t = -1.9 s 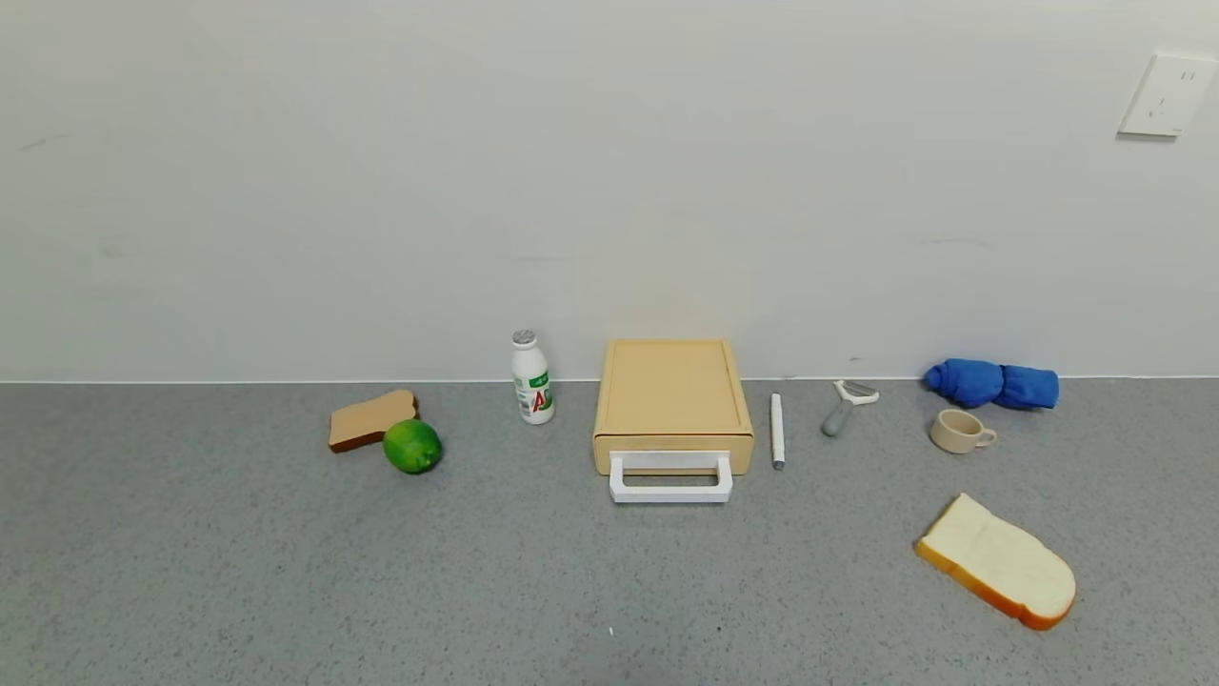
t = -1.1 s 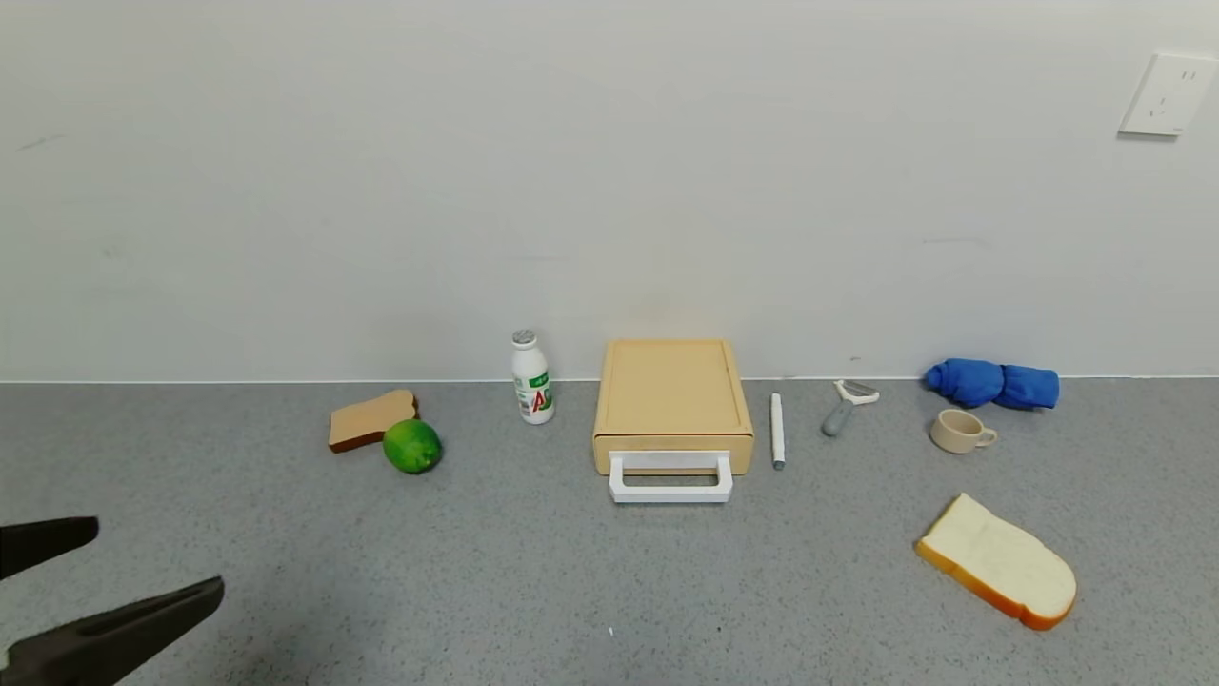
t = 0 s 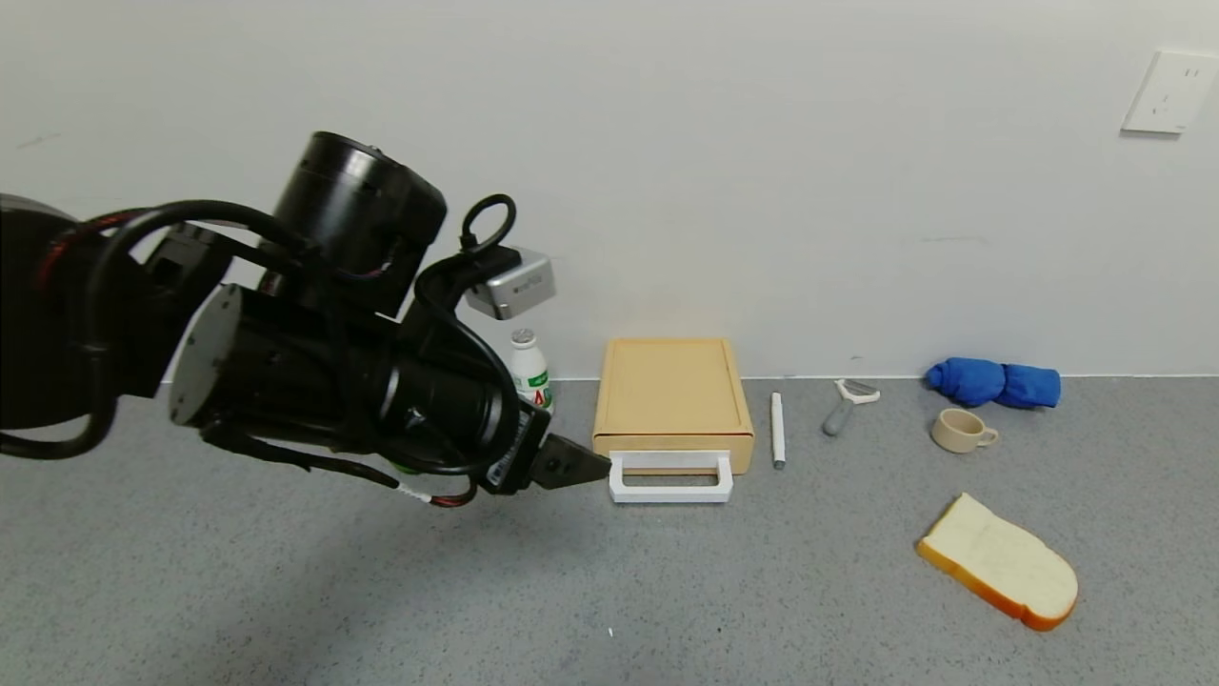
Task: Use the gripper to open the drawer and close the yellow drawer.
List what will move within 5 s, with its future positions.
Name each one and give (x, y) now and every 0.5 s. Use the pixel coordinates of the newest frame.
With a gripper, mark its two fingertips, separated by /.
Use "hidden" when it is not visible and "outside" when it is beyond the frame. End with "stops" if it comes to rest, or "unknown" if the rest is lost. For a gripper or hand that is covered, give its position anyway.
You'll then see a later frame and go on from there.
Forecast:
yellow drawer with white handle: (672, 419) (672, 419) (672, 419) (672, 419) (672, 419) (672, 419) (672, 419) (672, 419) (672, 421) (674, 432) (676, 446)
robot's left gripper: (508, 415)/(592, 466) (584, 456)/(627, 485) (615, 460)/(620, 463) (636, 471)/(638, 475) (660, 468)/(662, 471) (660, 476)/(662, 479) (661, 479)/(664, 482) (661, 476)/(663, 479) (659, 484)/(661, 487) (654, 501)/(657, 504) (656, 519)/(659, 522)

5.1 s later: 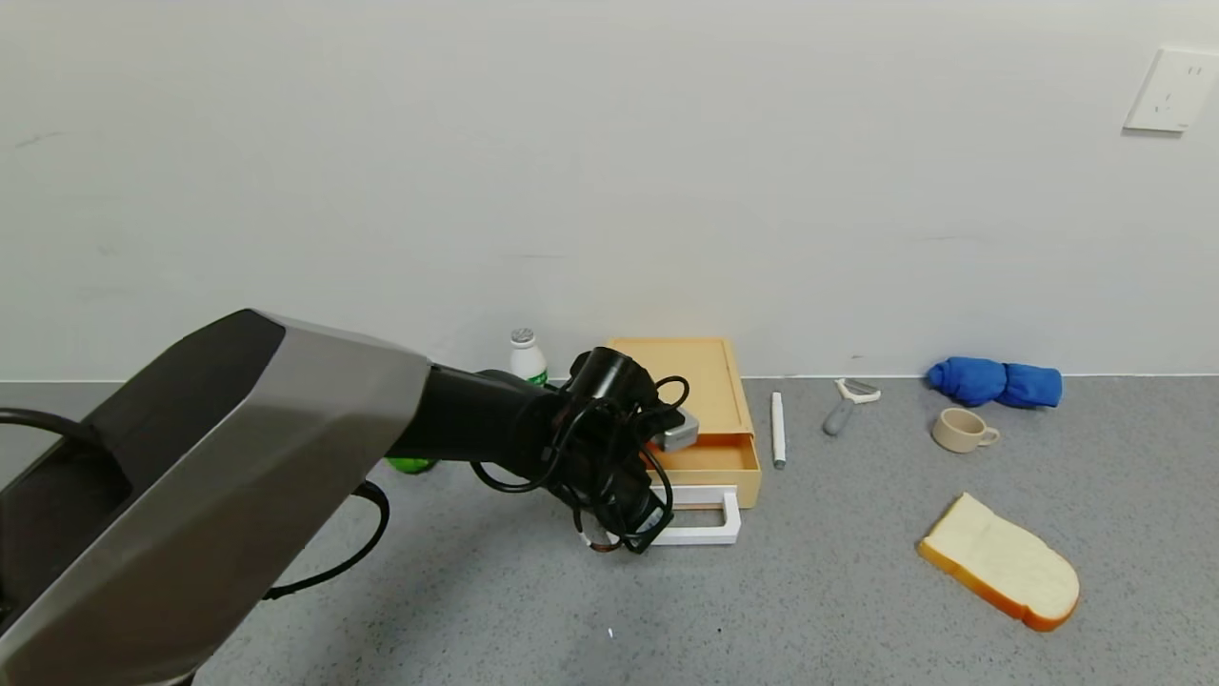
yellow drawer with white handle: (676, 450) (676, 459) (676, 459) (676, 459) (676, 459) (677, 461) (679, 472) (681, 493) (682, 516) (682, 527) (682, 530)
robot's left gripper: (657, 524)/(659, 527) (658, 541)/(661, 544) (655, 560)/(658, 563) (656, 540)/(659, 543) (657, 521)/(660, 524) (657, 535)/(661, 538) (658, 563)/(661, 565) (658, 589)/(662, 592) (655, 616)/(659, 620) (654, 631)/(658, 634) (638, 588)/(642, 591)

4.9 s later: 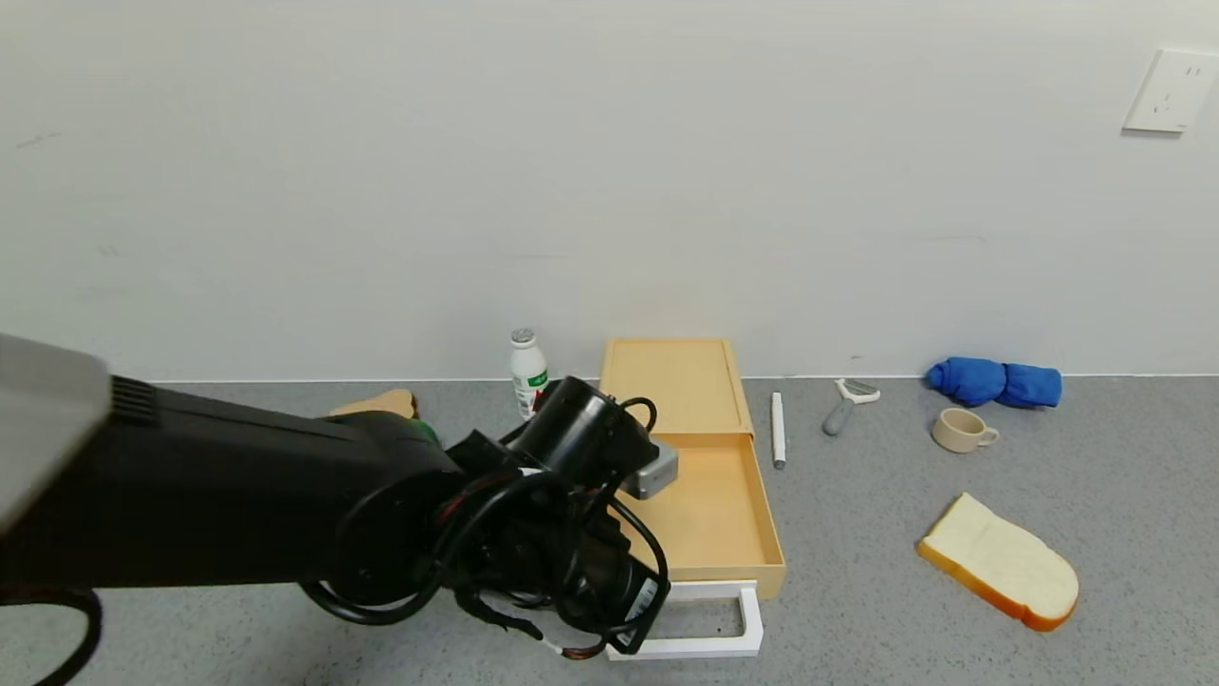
robot's left gripper: (643, 601)/(647, 604) (581, 500)/(586, 502) (527, 450)/(532, 451) (518, 445)/(522, 447) (540, 476)/(544, 478) (594, 541)/(599, 543) (657, 592)/(663, 594) (675, 614)/(681, 615) (675, 624)/(681, 625) (682, 608)/(688, 609) (677, 590)/(682, 591)

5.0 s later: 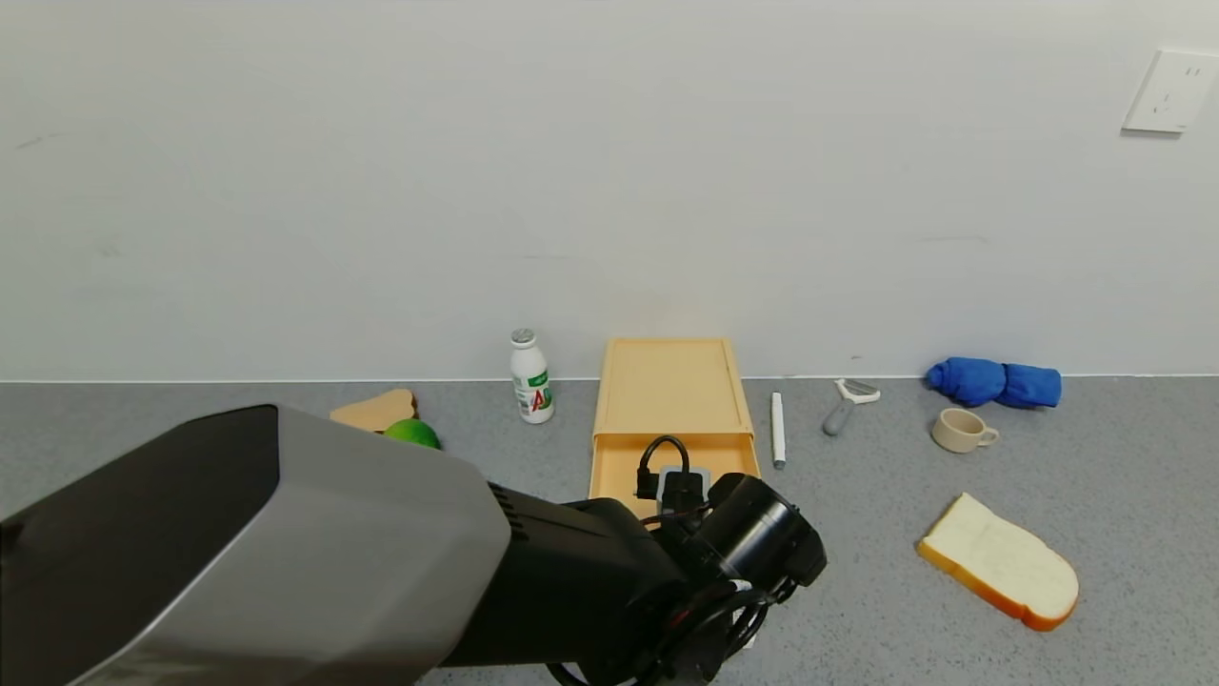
yellow drawer with white handle: (682, 524) (680, 504) (678, 479) (676, 452) (674, 425) stops
robot's left gripper: (677, 590)/(682, 591) (674, 565)/(679, 565) (669, 532)/(674, 532) (666, 500)/(670, 500) (656, 466)/(661, 466) (651, 452)/(655, 452) (648, 442)/(652, 442) (620, 450)/(625, 451) (606, 451)/(611, 452) (548, 437)/(599, 441) (446, 430)/(521, 449)

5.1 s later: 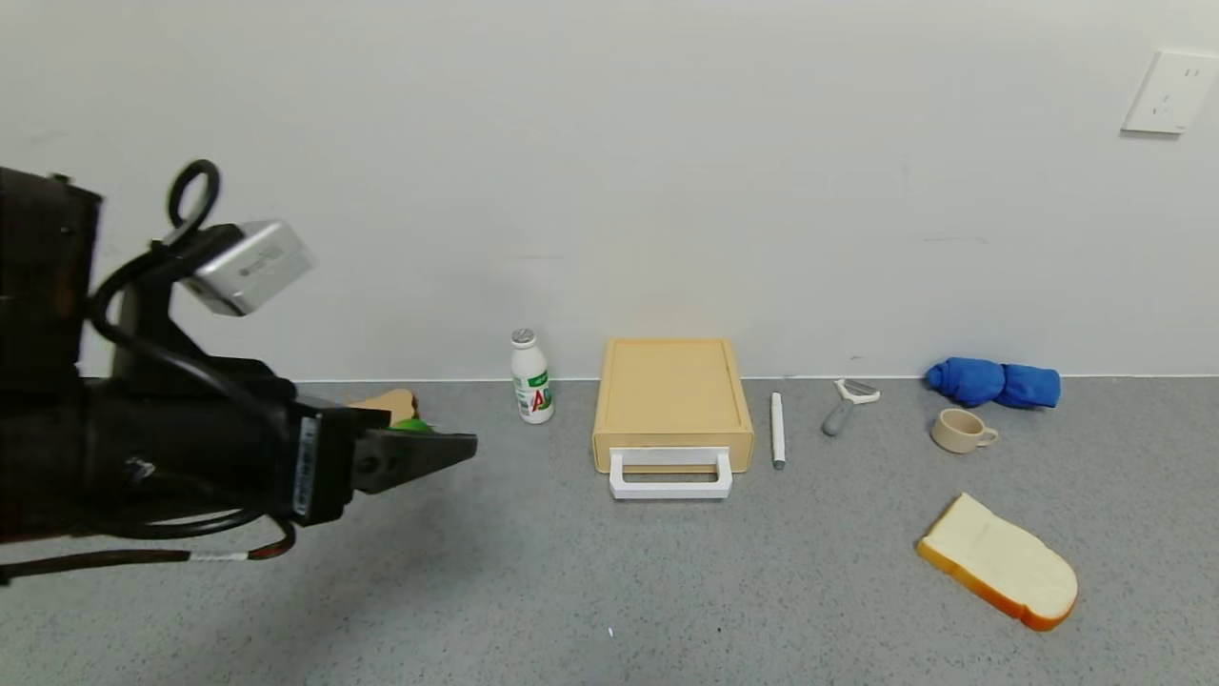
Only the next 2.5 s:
robot's left gripper: (404, 428)/(484, 451) (181, 437)/(260, 501) outside outside outside outside

